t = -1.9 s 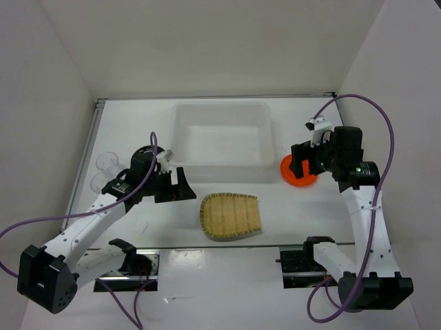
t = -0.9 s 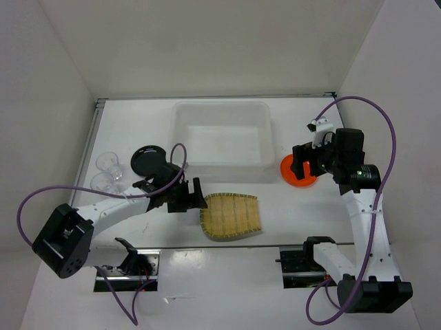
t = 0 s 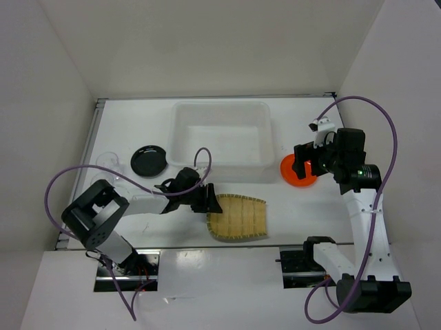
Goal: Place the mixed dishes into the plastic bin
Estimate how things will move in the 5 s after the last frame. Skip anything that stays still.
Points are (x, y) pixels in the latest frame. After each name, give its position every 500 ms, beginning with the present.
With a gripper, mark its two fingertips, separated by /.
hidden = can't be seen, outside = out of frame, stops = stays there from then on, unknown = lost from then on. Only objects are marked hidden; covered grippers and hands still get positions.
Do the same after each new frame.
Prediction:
woven bamboo tray: (236, 217) (242, 187) (247, 149) (231, 118) (235, 126) (237, 135) (238, 137) (239, 138) (238, 140) stops
robot's left gripper: (214, 211)/(222, 211) (218, 214)/(220, 213) (227, 156)/(228, 156) (207, 112)/(209, 111) (217, 117)/(219, 117) (221, 130)/(222, 130) (221, 131)/(222, 131) (219, 133)/(227, 130) (213, 136)/(225, 133) (203, 112)/(220, 108) (150, 124)/(172, 121)
robot's right gripper: (293, 165)/(316, 158) (293, 165)/(316, 158) (294, 165)/(318, 158) (298, 163)/(323, 157) (299, 163)/(325, 156) (299, 163)/(325, 156) (300, 162)/(326, 156) (300, 162)/(326, 156) (300, 162)/(326, 156) (300, 163)/(326, 156) (306, 155)/(333, 151)

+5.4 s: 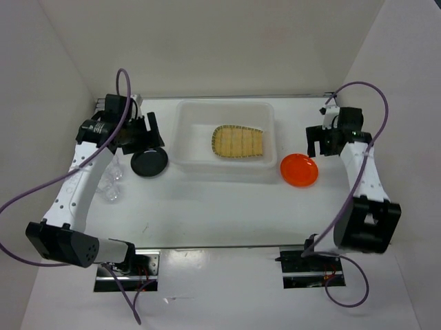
orange plate: (299, 170) (299, 170) (299, 170) (299, 170) (292, 173) (298, 181) (309, 173) (295, 138) (256, 127) (236, 131) (234, 134)
robot's left gripper: (143, 149)/(164, 143) (150, 151)/(170, 147) (152, 158)/(171, 153) (149, 162)/(169, 155) (149, 162)/(169, 155) (149, 161)/(169, 154) (149, 160)/(169, 153) (148, 161)/(168, 154) (146, 162)/(166, 156) (143, 171)/(163, 163) (144, 172)/(164, 164)
robot's right gripper: (309, 152)/(332, 149) (305, 173)/(326, 172) (313, 176)/(330, 178) (307, 169)/(316, 172) (305, 174)/(306, 175) (309, 180)/(309, 180) (326, 181)/(326, 181) (327, 128)/(327, 128) (268, 119)/(268, 119) (247, 120)/(247, 120) (247, 124)/(247, 124)

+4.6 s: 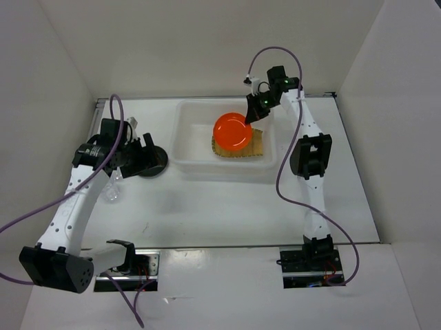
orange plate: (232, 131) (235, 135) (236, 139) stops
black plate: (149, 161) (149, 161) (149, 161) (149, 161) (149, 161) (149, 161) (154, 158) (161, 155) (160, 155) (152, 150) (149, 128)
robot's left gripper: (143, 171)/(163, 163) (144, 172)/(164, 164) (146, 178)/(166, 168) (145, 182)/(162, 167) (144, 186)/(157, 168) (144, 183)/(155, 165) (146, 175)/(153, 160) (150, 168)/(150, 167) (149, 169)/(149, 169) (140, 156)/(140, 156) (131, 138)/(131, 138)
robot's right gripper: (246, 122)/(246, 122) (247, 126)/(248, 126) (242, 124)/(257, 117) (267, 91)/(286, 81) (279, 96)/(299, 86) (282, 97)/(303, 87) (286, 97)/(308, 87) (288, 98)/(310, 88) (287, 99)/(310, 89) (286, 100)/(308, 89) (284, 101)/(306, 91)

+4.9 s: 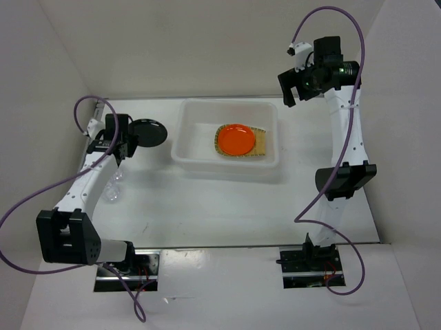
black plate: (147, 133) (158, 110) (202, 110) (228, 124) (235, 135) (236, 139) stops
robot's left gripper: (134, 143)/(134, 143) (139, 119)/(139, 119) (182, 111)/(182, 111) (213, 129)/(213, 129) (220, 136)/(220, 136) (214, 137)/(225, 129) (180, 76)/(196, 68) (105, 157)/(123, 142) (108, 158)/(124, 146) (115, 160)/(131, 151) (122, 157)/(122, 157)
robot's right gripper: (284, 101)/(307, 90) (283, 105)/(305, 94) (284, 107)/(306, 95) (283, 113)/(305, 102) (286, 116)/(308, 104) (285, 116)/(308, 104) (282, 122)/(304, 109) (274, 134)/(291, 122) (271, 138)/(288, 127) (273, 140)/(290, 128) (275, 139)/(293, 128)

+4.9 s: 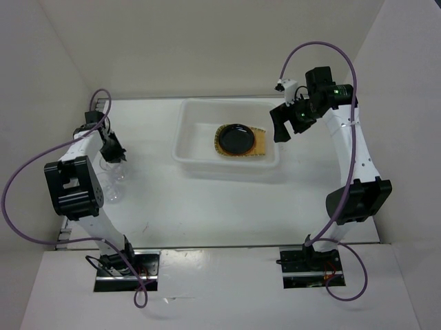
clear plastic cup: (113, 167) (119, 135) (175, 105) (195, 121) (199, 130) stops
clear plastic cup: (105, 186) (105, 186) (105, 186) (105, 186) (105, 186) (105, 186) (105, 186) (105, 186) (105, 186) (107, 185) (103, 167)
robot's left gripper: (124, 160)/(125, 160) (123, 115)/(123, 115) (189, 92)/(189, 91) (207, 122)/(207, 122) (204, 128)/(208, 128) (193, 87)/(209, 85) (110, 138)/(127, 127) (113, 176)/(129, 166) (110, 179)/(126, 170) (108, 181)/(119, 174) (114, 177)/(115, 177)
robot's right gripper: (275, 139)/(293, 128) (275, 139)/(293, 128) (275, 139)/(293, 128) (276, 140)/(293, 129) (276, 140)/(294, 129) (276, 140)/(293, 129) (272, 141)/(288, 130) (268, 142)/(283, 132) (268, 148)/(283, 139) stops

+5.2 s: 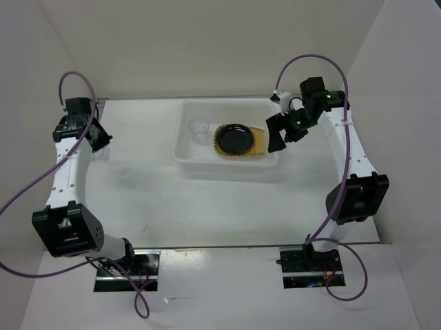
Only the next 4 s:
clear plastic cup: (99, 150) (162, 112) (190, 138) (197, 146) stops
robot's left gripper: (106, 144)/(106, 144) (170, 103)/(171, 102) (208, 150)/(209, 151) (207, 149)/(207, 150) (204, 142)/(208, 144) (202, 113)/(221, 118) (174, 92)/(202, 95) (131, 123)/(160, 122) (126, 133)/(154, 131)

